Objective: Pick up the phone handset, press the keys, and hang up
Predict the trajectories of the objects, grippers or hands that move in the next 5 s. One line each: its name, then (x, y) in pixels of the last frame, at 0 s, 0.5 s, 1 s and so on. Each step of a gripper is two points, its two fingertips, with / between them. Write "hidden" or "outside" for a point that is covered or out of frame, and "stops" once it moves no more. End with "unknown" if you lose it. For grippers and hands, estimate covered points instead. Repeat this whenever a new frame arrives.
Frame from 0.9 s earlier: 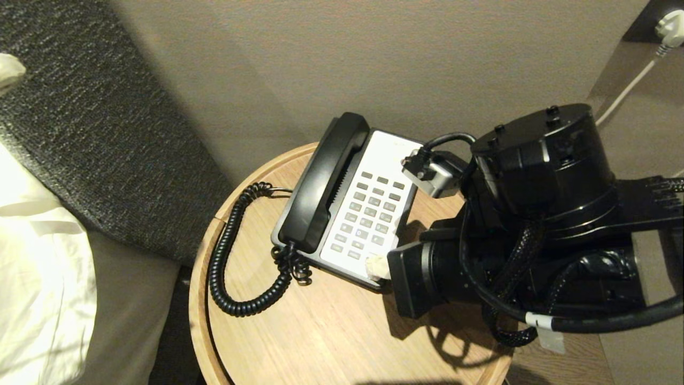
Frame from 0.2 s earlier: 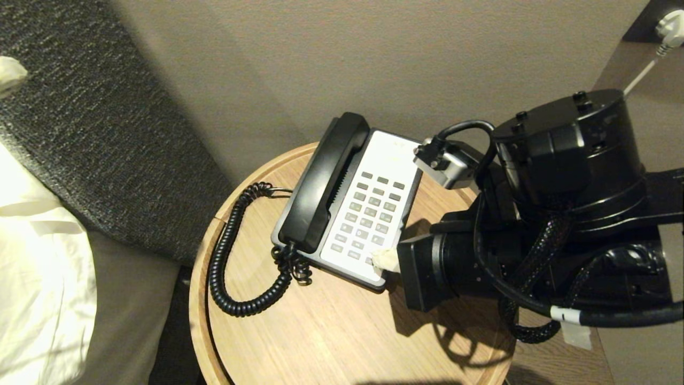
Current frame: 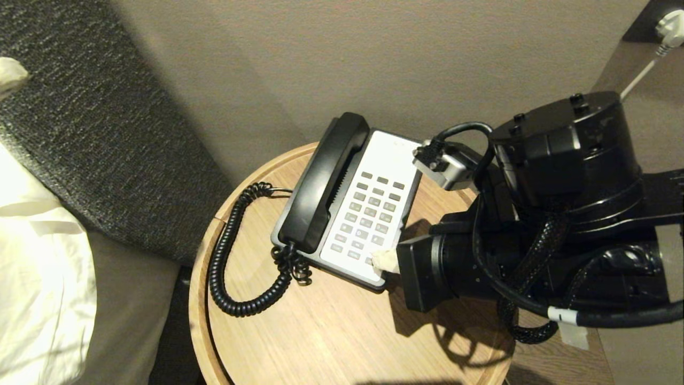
robot's left gripper: (1, 65)/(1, 63) outside outside outside outside outside outside outside outside stops
robot's right gripper: (375, 258)/(376, 258) (373, 264)/(375, 263) (373, 268)/(374, 267) (377, 260)/(379, 259) (398, 244)/(400, 243) (468, 187)/(470, 187) (619, 198)/(619, 199) outside outside outside outside

